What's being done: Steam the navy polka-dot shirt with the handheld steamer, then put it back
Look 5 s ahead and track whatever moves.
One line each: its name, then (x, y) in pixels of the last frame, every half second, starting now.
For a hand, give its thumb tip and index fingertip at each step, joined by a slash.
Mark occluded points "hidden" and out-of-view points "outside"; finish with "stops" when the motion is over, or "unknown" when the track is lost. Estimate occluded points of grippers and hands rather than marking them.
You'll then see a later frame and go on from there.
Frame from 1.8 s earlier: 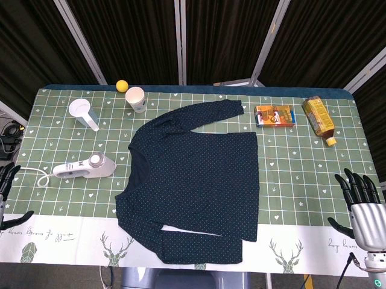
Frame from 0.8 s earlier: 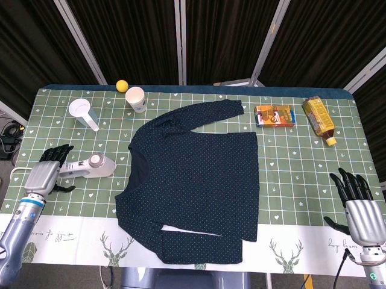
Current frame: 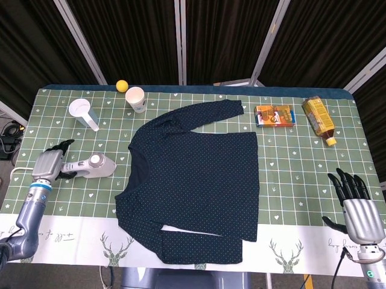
white handheld steamer: (87, 167) (88, 166) (84, 162) (111, 168) (138, 174) (159, 180) (165, 183) (166, 191) (173, 202) (168, 198) (159, 193)
left hand: (77, 173)/(74, 140) (77, 170)/(79, 157) (77, 169)/(78, 155) (100, 173)/(105, 158) (126, 177)/(133, 161) (150, 182)/(159, 167) (157, 184)/(167, 170) (159, 191)/(169, 179) (165, 202)/(176, 189) (160, 198)/(170, 186) (150, 194)/(161, 180)
right hand: (322, 217)/(328, 174) (322, 216)/(328, 173) (321, 217)/(327, 173) (323, 216)/(330, 172) (326, 214)/(334, 171) (331, 212)/(340, 169) stops

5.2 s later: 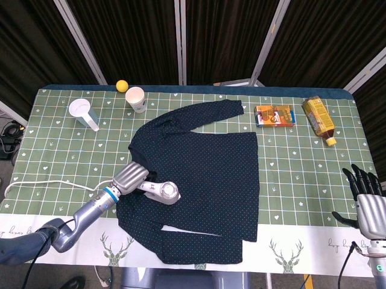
white handheld steamer: (154, 191) (158, 196) (177, 205) (180, 208) (168, 200) (161, 198) (170, 204) (179, 210) (169, 203) (158, 196) (149, 191)
left hand: (145, 191)/(156, 178) (150, 196)/(160, 182) (168, 206)/(179, 193) (171, 208)/(182, 195) (159, 200)/(169, 187) (152, 198)/(162, 184) (160, 204)/(171, 191) (169, 209)/(182, 197) (160, 204)/(171, 190) (149, 197)/(159, 183) (140, 193)/(150, 178)

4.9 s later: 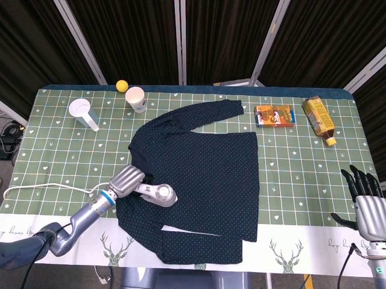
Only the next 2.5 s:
white handheld steamer: (151, 193) (144, 184) (122, 167) (99, 166) (98, 169) (92, 177)
left hand: (142, 194)/(152, 180) (135, 186)/(144, 170) (112, 172)/(119, 156) (92, 172)/(97, 155) (93, 173)/(97, 134) (68, 179)/(63, 135)

